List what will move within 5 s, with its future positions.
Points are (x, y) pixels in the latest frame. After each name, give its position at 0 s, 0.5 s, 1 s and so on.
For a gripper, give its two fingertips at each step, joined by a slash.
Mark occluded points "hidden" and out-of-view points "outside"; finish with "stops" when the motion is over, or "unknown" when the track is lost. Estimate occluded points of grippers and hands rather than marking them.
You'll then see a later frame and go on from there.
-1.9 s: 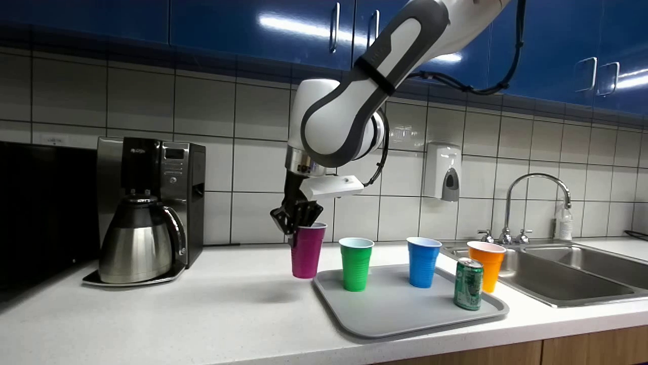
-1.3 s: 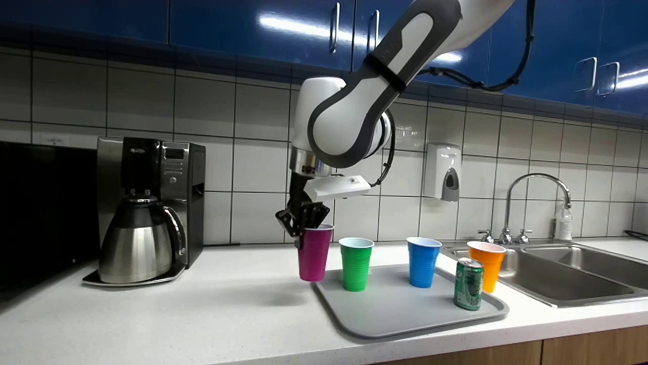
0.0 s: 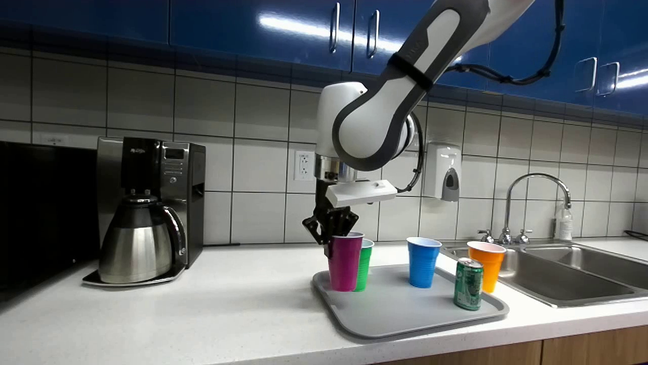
purple plastic cup: (345, 262) (357, 263) (368, 267) (378, 274) (383, 274) (381, 275) (380, 277) (379, 279) (376, 280) stops
gripper: (329, 255)/(328, 256) (341, 256)/(340, 256) (350, 260)/(348, 261) (361, 268)/(360, 269) (366, 267)/(365, 267) (363, 268)/(362, 269) (363, 270)/(362, 271) (363, 274)/(362, 275) (360, 274)/(359, 275) (357, 275)/(356, 276) (360, 274)/(351, 279)

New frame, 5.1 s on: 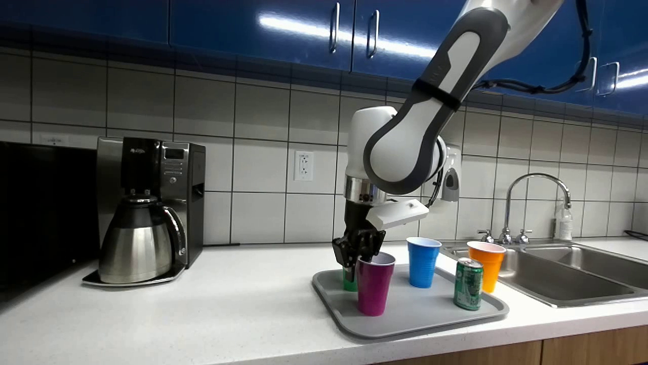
gripper: (361, 273)/(350, 279) (364, 257)/(338, 268) (360, 241)/(333, 252) (366, 227)/(340, 236) (383, 213)/(355, 220) (401, 202)/(372, 207) (419, 198)/(389, 201) (443, 200)/(415, 201) stops

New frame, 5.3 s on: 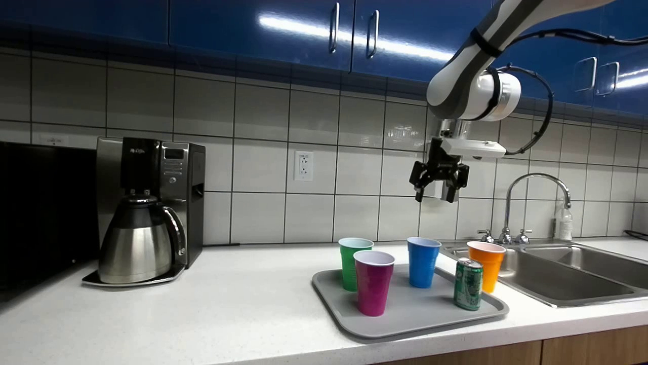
gripper: (448, 201)/(420, 201) (457, 201)/(429, 202) (467, 204)/(440, 205) (475, 211)/(447, 212) (479, 218)/(451, 220) (482, 224)/(454, 226) (486, 229)/(459, 232) (488, 232)/(460, 235) (488, 234)/(460, 237) (488, 243)/(460, 247) (487, 250)/(459, 253)

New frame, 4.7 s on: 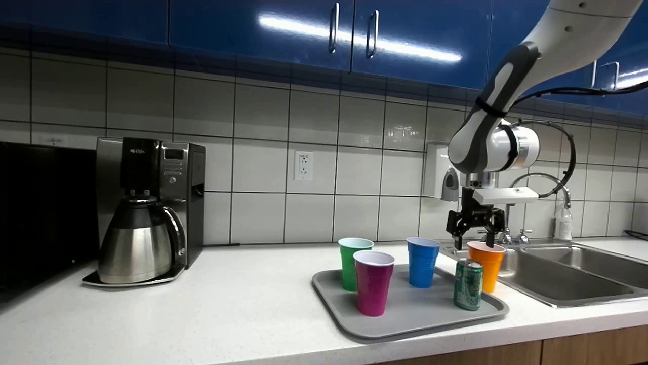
orange plastic cup: (485, 267) (485, 267) (485, 267) (485, 267) (488, 263) (487, 253) (485, 242) (484, 232) (483, 227) (471, 224) (462, 222)
gripper: (488, 246)/(460, 249) (486, 252)/(459, 255) (481, 257)/(458, 260) (473, 260)/(465, 261) (475, 256)/(474, 256) (474, 248)/(474, 248) (471, 236)/(471, 236) (473, 223)/(473, 224) (471, 220)/(471, 220) (461, 215)/(460, 216) (446, 214)/(446, 214)

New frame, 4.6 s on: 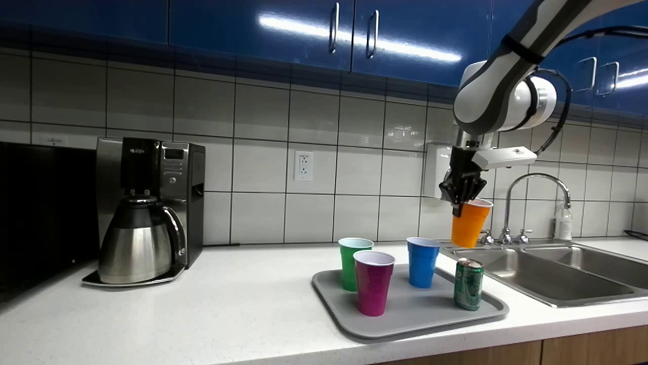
orange plastic cup: (469, 223) (460, 221) (452, 220) (447, 225) (447, 236) (450, 249) (453, 259) (454, 266) (452, 271) (450, 276) (445, 278)
gripper: (458, 215)/(457, 215) (444, 213)/(443, 213) (438, 212)/(437, 212) (435, 215)/(434, 215) (432, 229)/(432, 229) (436, 240)/(436, 240) (440, 248)/(440, 248) (442, 258)/(442, 258) (442, 267)/(442, 267) (439, 269)/(439, 269) (435, 269)/(435, 270)

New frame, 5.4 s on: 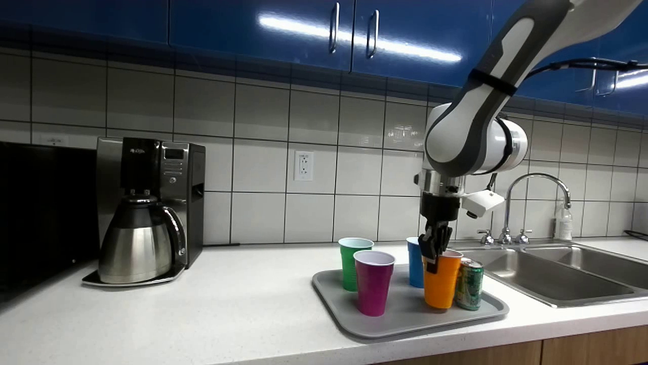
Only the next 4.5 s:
gripper: (432, 271)/(432, 271) (431, 273)/(431, 273) (433, 272)/(431, 276) (440, 266)/(431, 278) (442, 262)/(431, 275) (441, 254)/(429, 266) (440, 244)/(428, 254) (446, 228)/(433, 237) (454, 217)/(440, 224) (465, 214)/(451, 222)

